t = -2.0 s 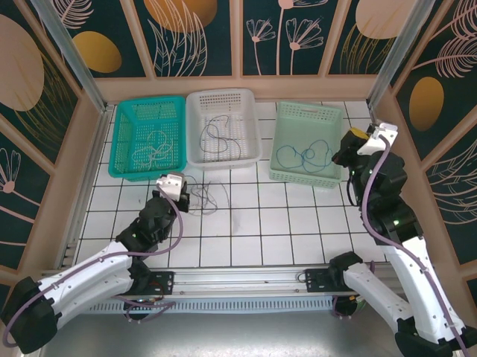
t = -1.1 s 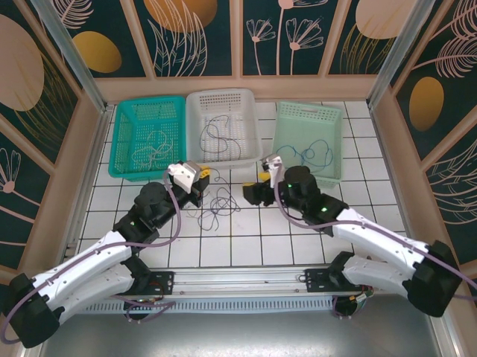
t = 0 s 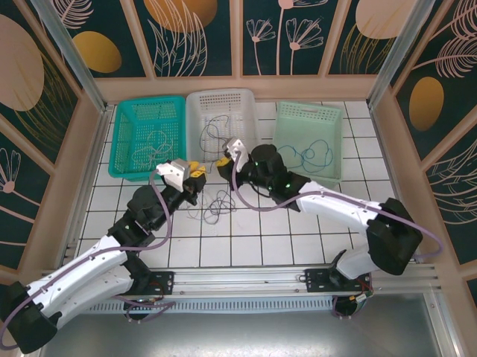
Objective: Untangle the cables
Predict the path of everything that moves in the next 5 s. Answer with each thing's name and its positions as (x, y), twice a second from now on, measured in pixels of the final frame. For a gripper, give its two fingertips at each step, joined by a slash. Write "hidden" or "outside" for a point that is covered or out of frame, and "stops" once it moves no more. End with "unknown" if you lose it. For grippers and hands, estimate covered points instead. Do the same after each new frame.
purple cable: (216, 193) (225, 147) (215, 145) (219, 133) (222, 116) (224, 106) (222, 121) (222, 127) stops
purple cable: (219, 207) (233, 173) (230, 211) (223, 211) (221, 210) stops
white cable: (205, 206) (210, 201) (223, 203) stops
robot's left gripper: (198, 163)/(205, 167) (182, 168)/(209, 179) (198, 170)/(220, 186) (206, 170)/(227, 189) (213, 164)/(233, 183) (190, 171)/(214, 184) (190, 180)/(214, 189) (207, 181)/(225, 187) (215, 192)/(227, 194) (215, 193)/(226, 195) (210, 193)/(223, 194)
robot's right gripper: (217, 164)/(217, 164) (220, 104)/(220, 103) (218, 107)/(218, 107) (227, 56)/(228, 56) (226, 42)/(227, 42) (230, 69)/(230, 69) (223, 98)/(243, 97) (230, 112)/(249, 109) (247, 127)/(267, 125) (255, 128)/(276, 126) (258, 131)/(278, 129)

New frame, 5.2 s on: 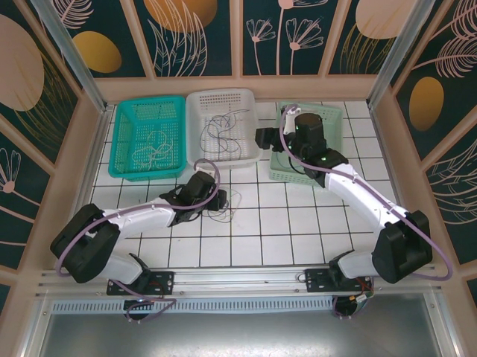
purple cable: (219, 210) (219, 208) (220, 197) (223, 186) (223, 174) (217, 159) (211, 141) (207, 137) (203, 132) (212, 105) (198, 56)
white cable: (226, 205) (226, 204) (227, 203) (224, 204) (221, 204) (220, 205) (220, 207) (227, 206) (236, 204) stops
robot's left gripper: (210, 193)/(222, 195) (214, 198)/(218, 198) (218, 176)/(218, 176) (218, 150)/(218, 150) (218, 133)/(218, 133) (186, 104)/(186, 104) (182, 93)/(182, 93) (158, 79)/(158, 79) (158, 64)/(159, 64) (166, 9)/(167, 9) outside
robot's right gripper: (259, 131)/(279, 129) (263, 129)/(283, 128) (255, 171)/(274, 165) (228, 193)/(245, 179) (206, 179)/(224, 163) (209, 179)/(220, 171) (223, 178)/(223, 178) (241, 186)/(242, 185) (241, 193)/(241, 193) (245, 203)/(247, 203) (247, 207)/(249, 206)

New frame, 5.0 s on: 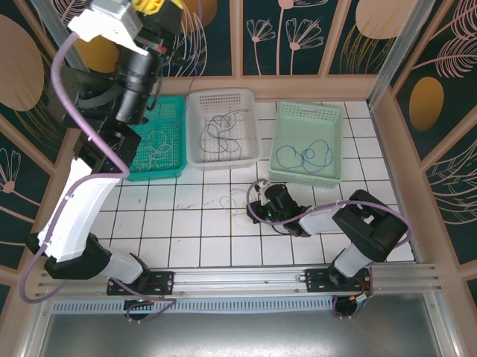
purple cable: (198, 56) (202, 82) (205, 108) (207, 127) (198, 114) (190, 101) (186, 93) (187, 93) (185, 89) (189, 88) (198, 98)
robot's left gripper: outside (179, 5)/(182, 6) (199, 33)/(201, 33) (204, 71)/(205, 71) outside outside (158, 25)/(160, 25) (162, 25)/(164, 25) (153, 21)/(155, 22) (158, 31)/(160, 32) (158, 35)/(161, 36)
robot's right gripper: (247, 207)/(249, 206) (248, 205)/(250, 204) (250, 205)/(252, 205) (249, 203)/(251, 202) (248, 202)/(249, 201) (247, 203)/(249, 202) (228, 190)/(250, 182) (195, 145)/(218, 137) (177, 125)/(194, 119) (166, 115)/(166, 115) (167, 124)/(167, 125)

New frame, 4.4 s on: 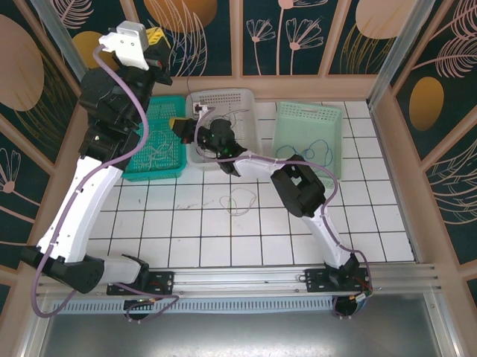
purple cable: (187, 86) (196, 96) (206, 107) (215, 119) (220, 135) (220, 142) stops
white cable: (238, 202) (238, 202) (238, 202) (238, 202) (238, 202) (238, 202) (238, 202) (238, 202) (240, 197) (242, 193) (241, 189)
robot's left gripper: (157, 29)/(159, 30) (158, 35)/(161, 35) (160, 35)/(162, 35) (198, 64)/(200, 64) (207, 88)/(213, 88) (195, 102)/(219, 102) (185, 139)/(209, 140) (181, 149)/(205, 149) (180, 151)/(203, 152) (201, 166)/(218, 171) (223, 177)/(235, 185)
robot's right gripper: (171, 120)/(171, 120) (163, 127)/(163, 127) (196, 97)/(196, 97) (220, 126)/(221, 126) (221, 128)/(237, 130) (230, 144)/(248, 141) (246, 195)/(261, 193) (249, 204)/(258, 203) (253, 201)/(253, 201) (256, 178)/(256, 178) (255, 176)/(255, 176)

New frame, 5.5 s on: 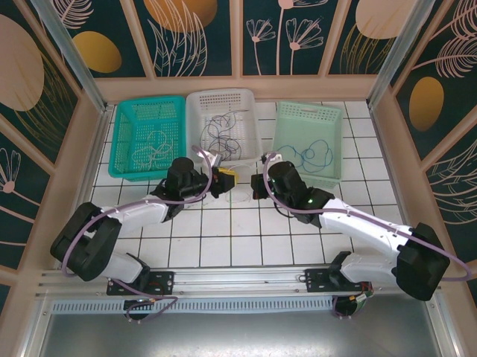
white cable: (241, 186) (241, 185) (243, 181) (238, 173) (227, 151) (194, 133) (161, 127) (154, 132) (160, 134) (157, 144) (160, 149)
robot's left gripper: (235, 174)/(238, 176) (236, 172)/(236, 172) (237, 172)/(237, 172) (223, 166)/(223, 166) (201, 143)/(201, 143) (162, 121)/(162, 121) (139, 98)/(139, 98) (128, 99)/(128, 99) (135, 107)/(135, 107) (145, 123)/(148, 123) (138, 152)/(161, 143)
robot's right gripper: (253, 177)/(254, 177) (248, 180)/(266, 178) (245, 180)/(261, 178) (263, 179)/(278, 179) (262, 182)/(281, 183) (258, 180)/(278, 180) (260, 181)/(280, 181) (262, 183)/(282, 182) (262, 183)/(282, 183) (264, 183)/(285, 183) (279, 177)/(304, 178)

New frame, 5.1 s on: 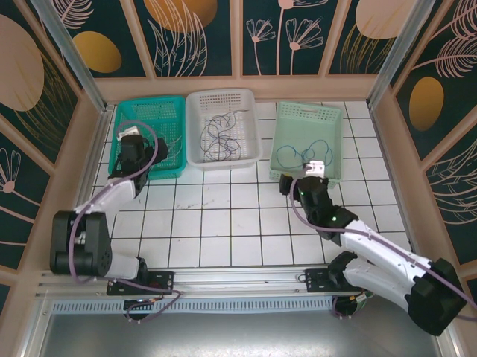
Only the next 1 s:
robot's left gripper: (134, 153)/(158, 143) (128, 169)/(153, 161) (126, 163)/(154, 159)
robot's right gripper: (287, 174)/(313, 176) (336, 170)/(360, 179) (325, 161)/(347, 165)

